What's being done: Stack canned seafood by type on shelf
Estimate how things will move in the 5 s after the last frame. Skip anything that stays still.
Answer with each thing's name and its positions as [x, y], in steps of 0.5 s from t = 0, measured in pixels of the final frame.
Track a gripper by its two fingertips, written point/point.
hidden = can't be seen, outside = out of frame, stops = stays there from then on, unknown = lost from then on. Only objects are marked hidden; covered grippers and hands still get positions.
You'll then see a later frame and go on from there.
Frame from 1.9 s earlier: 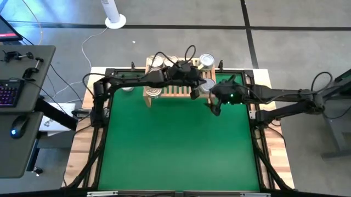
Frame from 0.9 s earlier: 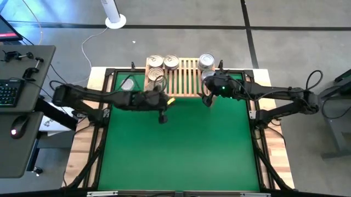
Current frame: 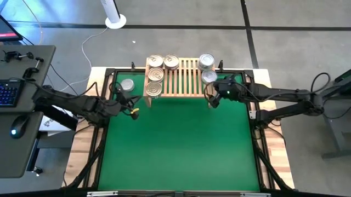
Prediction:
silver can: [127, 85] [127, 85] [127, 85] [128, 87] [128, 89] [129, 94] [139, 119] [149, 137] [165, 139] stops
robot's left gripper: [142, 95]/[142, 95] [140, 96]/[140, 96] [132, 93]/[132, 93] [124, 84]/[124, 84] [128, 83]/[128, 83] [130, 97]/[130, 97] [138, 118]/[138, 118] [154, 136]/[154, 136] [180, 148]/[180, 148] [153, 140]/[153, 140] [161, 139]/[161, 139]
robot's right gripper: [207, 93]/[216, 82] [204, 91]/[212, 80] [197, 106]/[203, 93] [192, 123]/[196, 109] [192, 128]/[197, 113] [196, 128]/[202, 114] [202, 139]/[209, 125] [196, 153]/[201, 139] [181, 164]/[184, 149] [174, 149]/[178, 135] [167, 146]/[168, 132]

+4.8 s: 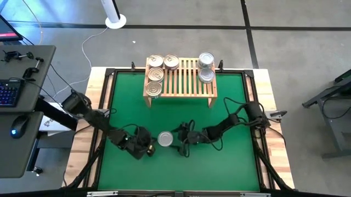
silver can: [165, 139] [167, 139] [169, 138] [175, 134] [192, 113] [204, 90] [206, 75] [205, 74] [206, 73] [208, 74] [211, 75]
robot's left gripper: [156, 139]/[156, 139] [162, 138]/[162, 138] [163, 137]/[163, 137] [158, 134]/[158, 134] [159, 134]/[159, 134] [175, 127]/[175, 127] [192, 88]/[192, 88] [205, 70]/[205, 70] [206, 74]/[206, 74] stops
robot's right gripper: [169, 146]/[171, 132] [167, 146]/[168, 132] [166, 145]/[167, 132] [172, 146]/[174, 133] [186, 139]/[189, 125] [201, 92]/[209, 80] [202, 80]/[211, 71] [200, 80]/[209, 71] [202, 78]/[212, 70] [203, 78]/[213, 70] [207, 81]/[217, 73]

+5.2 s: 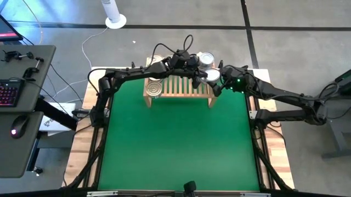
silver can: [212, 76] [209, 75] [207, 75] [205, 74] [205, 74] [201, 74] [191, 78] [187, 77] [190, 72] [194, 88] [198, 95]
robot's left gripper: [205, 76]/[205, 76] [206, 74]/[206, 74] [209, 76]/[209, 76] [207, 76]/[207, 76] [209, 74]/[209, 74] [212, 69]/[212, 69] [190, 74]/[190, 74] [183, 80]/[183, 80] [189, 69]/[189, 69] [191, 85]/[191, 85] [195, 91]/[195, 91]
robot's right gripper: [208, 82]/[217, 73] [207, 81]/[216, 72] [204, 81]/[212, 72] [205, 81]/[214, 71] [213, 81]/[222, 72] [216, 83]/[226, 76] [218, 82]/[230, 76] [211, 93]/[220, 83] [208, 103]/[216, 92] [203, 108]/[211, 96] [202, 109]/[211, 96]

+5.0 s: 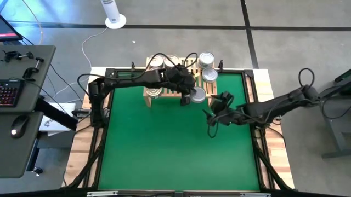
silver can: [198, 95] [198, 95] [199, 93] [199, 93] [199, 93] [196, 92] [194, 90] [191, 89] [195, 90] [198, 90] [198, 90]
robot's left gripper: [195, 91]/[195, 91] [196, 90]/[196, 90] [197, 89]/[197, 89] [198, 86]/[198, 86] [191, 88]/[191, 88] [198, 89]/[198, 89] [196, 84]/[196, 84] [187, 82]/[187, 82] [190, 83]/[190, 83] [194, 76]/[194, 76] [188, 82]/[188, 82]
robot's right gripper: [202, 109]/[211, 96] [200, 104]/[207, 92] [198, 100]/[204, 89] [198, 100]/[203, 89] [198, 100]/[203, 89] [195, 102]/[199, 90] [195, 99]/[200, 87] [198, 94]/[205, 84] [199, 95]/[205, 86] stops

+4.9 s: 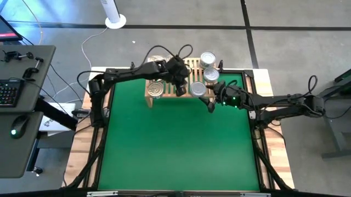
silver can: [198, 90] [198, 89] [197, 89] [196, 90] [203, 84] [211, 75] [213, 73] stops
robot's left gripper: [187, 81]/[187, 81] [193, 82]/[193, 82] [197, 85]/[197, 85] [194, 83]/[194, 83] [187, 79]/[187, 79] [188, 80]/[188, 80] [188, 82]/[188, 82] [189, 82]/[189, 82] [204, 78]/[204, 78] stops
robot's right gripper: [199, 97]/[205, 86] [197, 97]/[203, 86] [194, 97]/[200, 85] [194, 96]/[199, 86] [197, 92]/[203, 82] [212, 75]/[222, 68] [209, 78]/[219, 71] [209, 79]/[219, 71] [212, 78]/[222, 70] [221, 81]/[232, 74] [219, 87]/[229, 78]

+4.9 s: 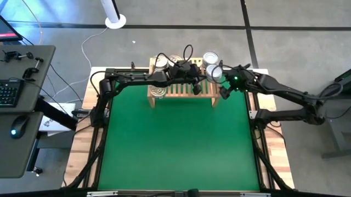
robot's left gripper: [207, 77]/[207, 77] [207, 76]/[207, 76] [202, 79]/[202, 79] [198, 81]/[198, 81] [185, 88]/[185, 88] [158, 100]/[158, 100] [144, 107]/[144, 107] [137, 102]/[137, 102] [135, 100]/[135, 100] [135, 104]/[135, 104] [137, 106]/[137, 106]
robot's right gripper: [220, 87]/[230, 78] [214, 86]/[223, 76] [212, 86]/[221, 77] [210, 87]/[218, 78] [218, 84]/[227, 74] [212, 108]/[216, 96] [210, 120]/[211, 106] [218, 114]/[218, 102] [222, 114]/[221, 102] [222, 114]/[220, 105] [222, 114]/[221, 110]

